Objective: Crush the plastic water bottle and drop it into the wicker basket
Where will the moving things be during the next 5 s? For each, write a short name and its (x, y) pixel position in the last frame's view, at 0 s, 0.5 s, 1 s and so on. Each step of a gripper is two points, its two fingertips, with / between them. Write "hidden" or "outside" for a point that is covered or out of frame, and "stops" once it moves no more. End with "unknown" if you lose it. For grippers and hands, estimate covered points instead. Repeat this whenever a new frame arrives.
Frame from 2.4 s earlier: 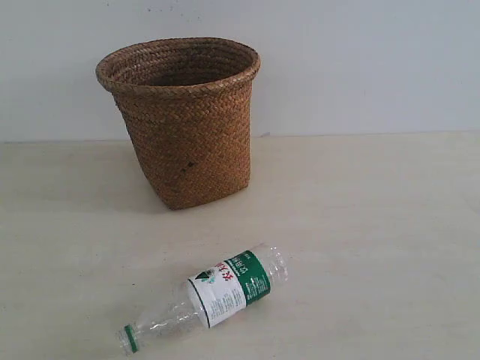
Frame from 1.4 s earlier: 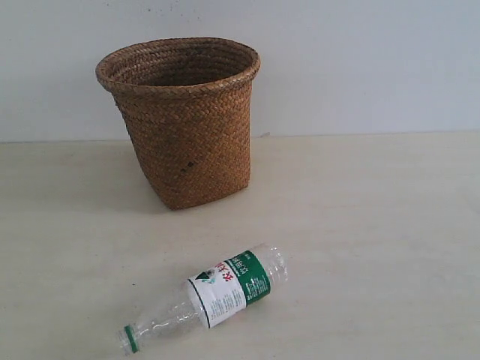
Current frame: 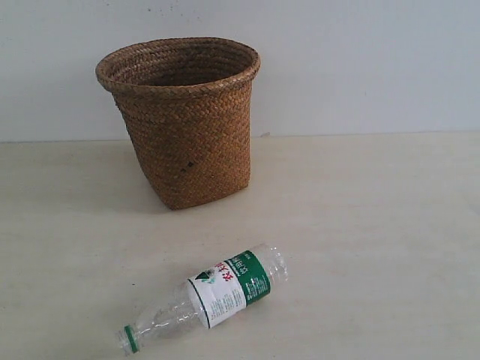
robot's left gripper: outside (93, 223)/(93, 226) (129, 297)/(137, 327) (124, 311)/(134, 344) (128, 335)/outside (131, 339)/outside (131, 338)/outside (131, 338)/outside (130, 338)/outside (124, 334)/(127, 358) (123, 334)/(127, 358)
robot's right gripper: outside outside outside outside outside outside outside outside outside (302, 213)/(302, 213) (266, 233)/(266, 233)

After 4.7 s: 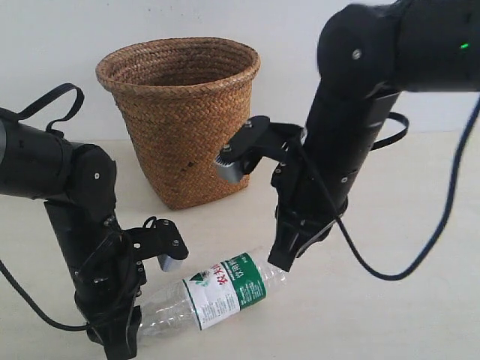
clear plastic water bottle: (205, 299) (203, 301) (203, 303) (203, 305) (203, 308) (202, 309) (202, 307) (202, 306) (201, 309) (199, 312) (197, 313)
robot's left gripper: (123, 334)/(127, 358) (122, 335)/(126, 358) (121, 337)/outside (121, 337)/outside (121, 336)/outside (119, 336)/outside (119, 335)/outside (119, 335)/outside (118, 336)/outside (116, 338)/outside (115, 339)/outside
robot's right gripper: (291, 244)/(291, 244) (247, 224)/(247, 224) (248, 250)/(248, 250) (238, 258)/(238, 258) (240, 296)/(240, 296) (242, 294)/(242, 294) (239, 254)/(239, 254) (226, 274)/(226, 274) (229, 288)/(229, 288) (228, 299)/(228, 299) (228, 305)/(228, 305)

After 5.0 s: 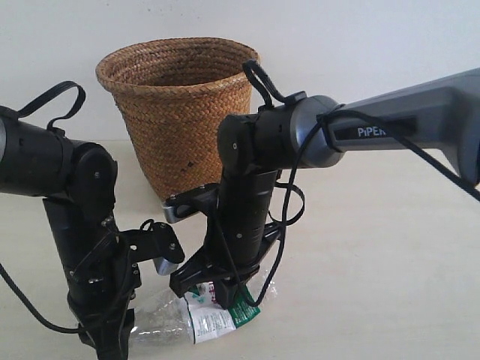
clear plastic water bottle: (197, 313) (197, 313) (198, 306) (198, 305) (201, 300) (194, 187) (180, 108) (178, 105) (176, 101) (175, 99) hidden
robot's left gripper: (115, 339)/outside (115, 339)/outside (115, 339)/outside (115, 337)/outside (119, 332)/(122, 357) (127, 206)/(131, 229) (94, 124)/(98, 148) (125, 164)/(133, 185) outside outside/(114, 11) (93, 3)/(97, 6)
robot's right gripper: (228, 305)/(228, 305) (228, 302)/(228, 302) (277, 194)/(277, 194) (460, 112)/(460, 112) (478, 249)/(478, 249) (478, 245)/(478, 245) stops

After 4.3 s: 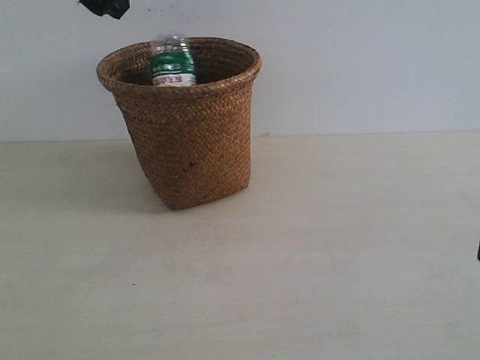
robot's left gripper: outside/(117, 6) outside/(104, 7) (93, 5)/(96, 7) (93, 5)/(96, 7) outside outside outside outside outside outside outside

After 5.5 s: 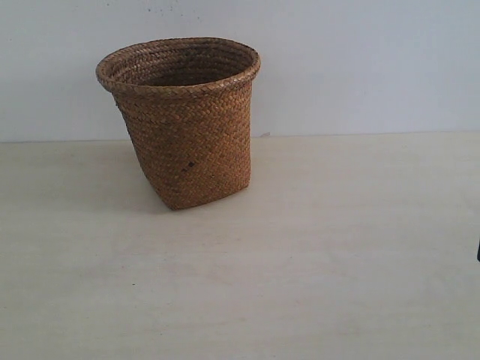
robot's right gripper: (478, 245)/(478, 245) (478, 245)/(478, 245) (478, 243)/(478, 243) (478, 242)/(478, 242) outside outside outside outside outside outside outside

